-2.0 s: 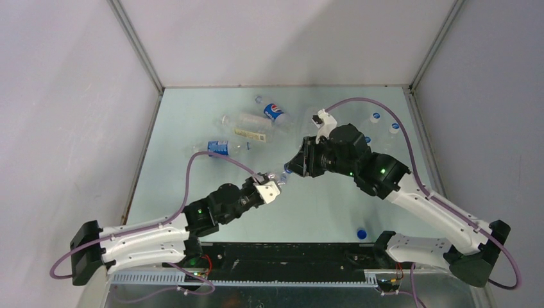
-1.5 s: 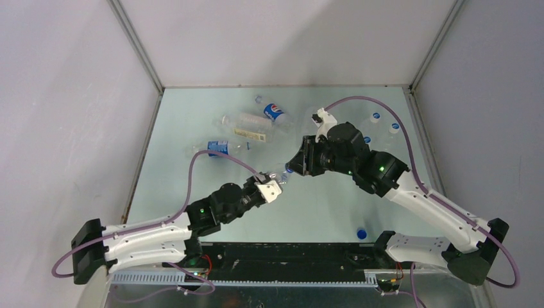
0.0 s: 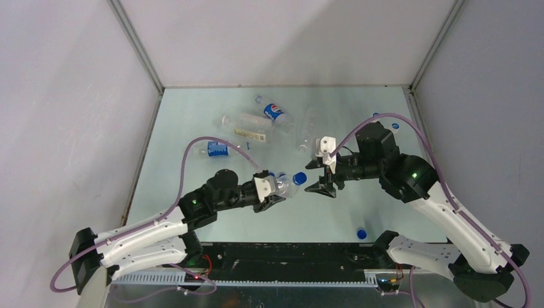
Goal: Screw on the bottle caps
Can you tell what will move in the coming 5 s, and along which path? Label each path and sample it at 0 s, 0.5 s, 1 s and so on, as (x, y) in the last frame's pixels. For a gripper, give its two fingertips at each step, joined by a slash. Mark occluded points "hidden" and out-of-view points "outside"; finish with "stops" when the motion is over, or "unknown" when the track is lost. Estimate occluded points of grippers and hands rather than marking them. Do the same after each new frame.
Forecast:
robot's right gripper: (305, 188)/(306, 168) (305, 188)/(304, 172) (304, 188)/(303, 176) (303, 187)/(302, 177) (302, 188)/(301, 178) (302, 189)/(301, 178) (302, 190)/(300, 179) (302, 190)/(301, 178) (300, 186)/(299, 177) (295, 180)/(296, 172) (290, 174)/(293, 167)

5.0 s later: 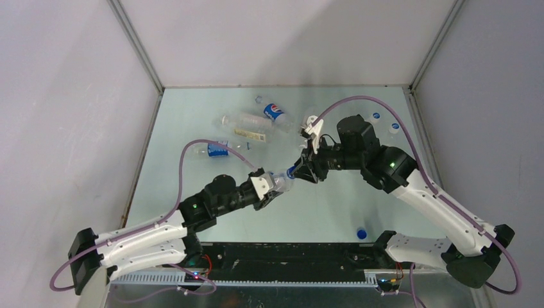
clear plastic bottle: (269, 187) (268, 186) (266, 184) (265, 181) (264, 174) (268, 181) (274, 192) (275, 197) (275, 197) (272, 191) (264, 188)
blue bottle cap: (292, 172) (290, 169) (286, 162) (286, 158) (283, 148) (290, 161) (299, 179) (300, 187) (300, 188) (295, 180) (289, 171)
robot's left gripper: (278, 180)/(283, 189) (277, 180)/(282, 188) (274, 171)/(280, 179) (273, 168)/(280, 175) (272, 162)/(280, 168) (278, 172)/(282, 181) (282, 195)/(283, 205) (283, 196)/(283, 205) (283, 196)/(284, 206) (280, 189)/(282, 198) (268, 176)/(274, 183)
robot's right gripper: (291, 174)/(293, 167) (289, 172)/(292, 165) (284, 160)/(290, 157) (284, 155)/(291, 154) (282, 170)/(300, 162) (311, 189)/(316, 164) (311, 192)/(309, 169) (306, 195)/(302, 177) (303, 193)/(300, 182) (296, 183)/(297, 175) (289, 169)/(295, 169)

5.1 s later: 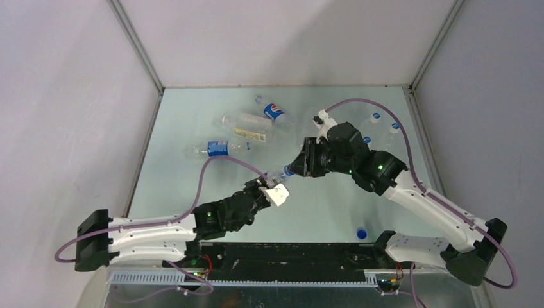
clear plastic bottle: (264, 188) (264, 183) (255, 179) (241, 176) (237, 177) (233, 176) (232, 176) (235, 175) stops
blue bottle cap: (289, 170) (294, 191) (285, 208) (266, 221) (272, 214) stops
blue bottle cap: (283, 177) (283, 177) (283, 177) (283, 177) hidden (281, 178) hidden hidden hidden (302, 201) (302, 201)
robot's left gripper: (268, 175)/(274, 183) (271, 171)/(277, 178) (255, 167)/(262, 173) (244, 170)/(251, 174) (239, 170)/(247, 175) (235, 167)/(243, 172) (233, 167)/(241, 172) (235, 167)/(243, 171) (240, 166)/(247, 170) stops
robot's right gripper: (289, 169)/(295, 168) (294, 165)/(299, 164) (306, 179)/(314, 175) (296, 197)/(310, 185) (286, 188)/(296, 174) (288, 182)/(293, 170) (282, 181)/(286, 171) (296, 194)/(298, 188) (305, 207)/(311, 195) (311, 201)/(321, 189) (299, 193)/(322, 185)

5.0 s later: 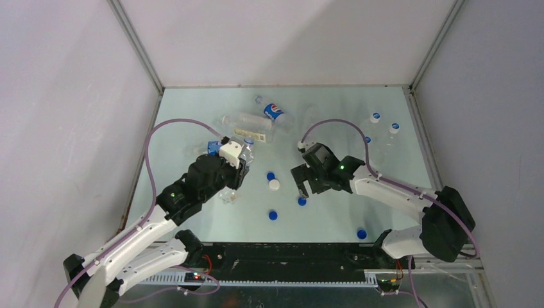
clear plastic bottle: (237, 172) (237, 172) (238, 172) (239, 173) (240, 171) (242, 168) (247, 166) (246, 168) stops
robot's left gripper: (240, 163)/(248, 168) (240, 164)/(248, 169) (240, 165)/(248, 170) (241, 165)/(248, 170) (243, 162)/(251, 167) (245, 161)/(253, 166) (250, 159)/(258, 163) (249, 161)/(256, 166) stops
robot's right gripper: (301, 193)/(323, 183) (292, 198)/(314, 197) (294, 198)/(308, 198) (298, 200)/(305, 200) (298, 201)/(304, 200) (298, 202)/(305, 200) (294, 200)/(300, 197) (288, 201)/(298, 199) (290, 204)/(301, 202) (293, 203)/(302, 202) (294, 201)/(301, 200)

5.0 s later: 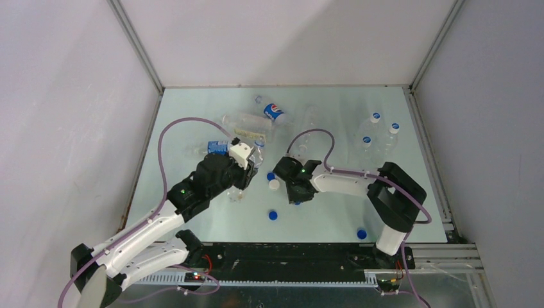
clear plastic bottle: (246, 172) (254, 179) (258, 185) (257, 188) (255, 188) (251, 191) (250, 194) (249, 193) (248, 189) (246, 186) (242, 179)
blue bottle cap: (297, 201) (301, 171) (303, 163) (292, 171) (287, 174) (285, 179) (282, 182) (279, 182) (276, 177) (272, 170) (268, 158)
robot's left gripper: (249, 164)/(256, 170) (260, 174)/(264, 182) (266, 181)/(267, 190) (266, 186)/(266, 195) (265, 186)/(265, 196) (261, 190)/(261, 199) (258, 192)/(259, 202) (258, 191)/(259, 201) (257, 187)/(260, 196) (255, 180)/(258, 189) (250, 168)/(255, 176)
robot's right gripper: (294, 201)/(301, 199) (298, 169)/(303, 165) (302, 167)/(302, 158) (292, 174)/(290, 166) (289, 177)/(286, 169) (287, 182)/(283, 175) (284, 186)/(280, 178) (281, 186)/(277, 178) (278, 183)/(275, 175) (273, 176)/(273, 168) (266, 161)/(270, 156)

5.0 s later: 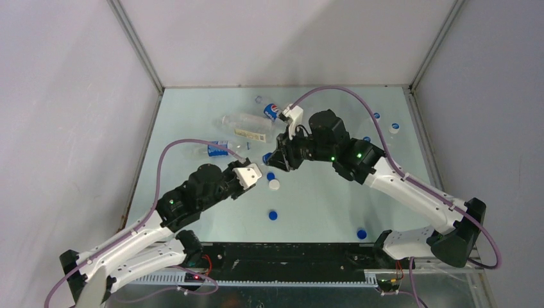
clear plastic bottle: (242, 180) (242, 174) (243, 171) (244, 167) (244, 164) (245, 164) (246, 169) (249, 176) (255, 182) (259, 188) (259, 189)
blue bottle cap: (268, 158) (266, 150) (267, 147) (267, 138) (269, 135) (270, 137) (273, 146) (278, 158) (283, 169) (288, 179) (288, 180)
robot's left gripper: (250, 168)/(255, 177) (249, 161)/(255, 168) (249, 158)/(255, 166) (252, 150)/(259, 157) (252, 148)/(259, 155) (250, 145)/(256, 153) (248, 152)/(254, 160) (260, 167)/(262, 177) (266, 185)/(266, 195) stops
robot's right gripper: (266, 162)/(271, 157) (264, 151)/(270, 150) (265, 148)/(271, 147) (254, 158)/(270, 155) (265, 163)/(285, 151) (286, 167)/(304, 147) (280, 176)/(293, 150) (295, 182)/(299, 152) (297, 187)/(296, 163) (295, 188)/(293, 170) (292, 185)/(290, 170)

